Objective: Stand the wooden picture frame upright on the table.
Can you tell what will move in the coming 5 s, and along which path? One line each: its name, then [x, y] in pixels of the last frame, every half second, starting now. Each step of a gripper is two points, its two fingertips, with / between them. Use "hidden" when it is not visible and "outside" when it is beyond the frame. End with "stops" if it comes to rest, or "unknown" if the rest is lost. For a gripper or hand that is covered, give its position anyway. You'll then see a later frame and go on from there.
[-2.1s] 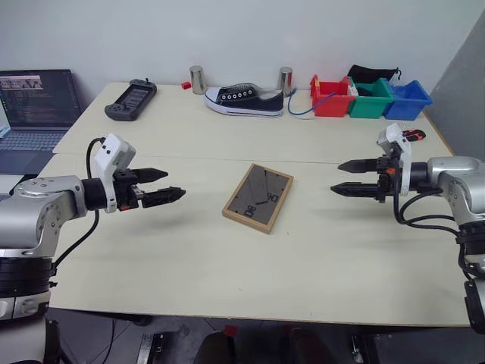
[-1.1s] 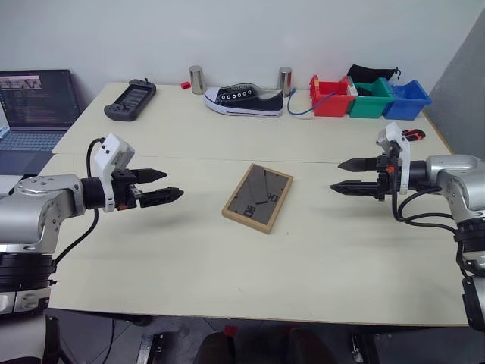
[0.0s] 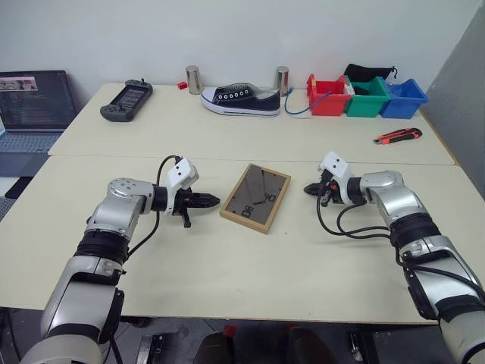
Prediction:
left gripper: [220, 200]/[220, 202] [223, 207]/[223, 209] [229, 213]/[229, 215] [217, 203]/[218, 208] [216, 201]/[222, 200] [217, 204]/[223, 199] [218, 210]/[226, 206] [224, 210]/[233, 205] [229, 211]/[239, 205] [233, 211]/[244, 205] [237, 211]/[247, 206]
right gripper: [304, 189]/[304, 190] [289, 185]/[289, 187] [285, 182]/[285, 184] [307, 185]/[306, 189] [315, 184]/[312, 200] [315, 194]/[313, 206] [311, 208]/[311, 209] [299, 210]/[299, 212] [286, 213]/[286, 215] [279, 213]/[279, 215] [273, 213]/[273, 215]

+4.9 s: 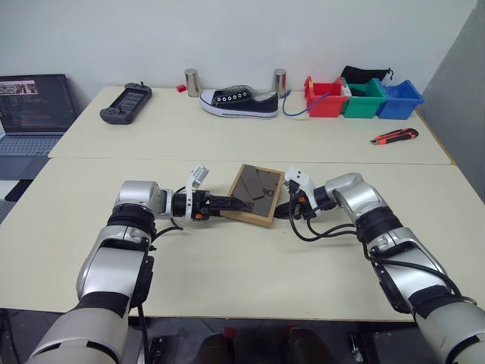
wooden picture frame: [254, 195] [255, 193] [261, 187] [264, 189] [265, 196] [268, 196] [271, 198] [271, 200] [260, 189] [263, 182] [261, 174]
left gripper: [236, 211]/[247, 205] [239, 214]/[246, 210] [242, 204]/[247, 200] [243, 213]/[248, 209] [244, 224]/[249, 220] [247, 225]/[252, 221] [250, 227]/[255, 222] [249, 229]/[254, 225] [240, 219]/[245, 214] [246, 212]/[252, 207] [248, 205]/[253, 199]
right gripper: [273, 213]/[273, 215] [274, 212]/[274, 215] [278, 215]/[278, 217] [286, 191]/[286, 194] [285, 158]/[286, 162] [270, 173]/[274, 168] [275, 181]/[280, 178] [308, 189]/[310, 196] [331, 211]/[338, 236] [308, 194]/[304, 218] [310, 191]/[308, 213]

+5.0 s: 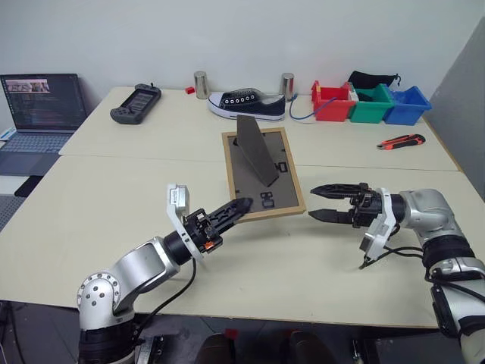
wooden picture frame: [261, 174] [259, 188] [279, 239] [275, 219] [280, 218] [283, 220] [285, 215] [283, 210] [294, 177] [277, 131] [265, 149]
left gripper: [248, 205]/[253, 199] [245, 218]/[250, 212] [249, 268]/[255, 265] [247, 249]/[253, 246] [255, 249]/[261, 245] [258, 249]/[264, 245] [255, 249]/[267, 240] [251, 236]/[261, 223] [207, 200]/[217, 192] [195, 179]/[213, 186] [185, 159]/[208, 168]
right gripper: [310, 191]/[308, 213] [304, 187]/[299, 209] [302, 199]/[302, 219] [317, 219]/[312, 237] [295, 234]/[297, 249] [291, 244]/[296, 249] [292, 238]/[296, 244] [289, 230]/[293, 238] [298, 187]/[299, 202] [288, 112]/[283, 123] [278, 123]/[271, 127]

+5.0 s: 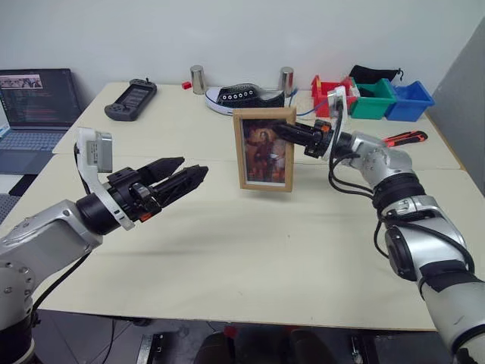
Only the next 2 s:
wooden picture frame: [265, 149] [256, 171] [261, 174] stops
left gripper: [185, 159]/[208, 168] [194, 174]/[219, 186] [195, 175]/[219, 189] [192, 179]/[215, 193] [185, 179]/[207, 194]
right gripper: [278, 123]/[271, 127] [270, 150]/[261, 154] [277, 164]/[267, 174] [300, 170]/[294, 187] [333, 176]/[330, 195]

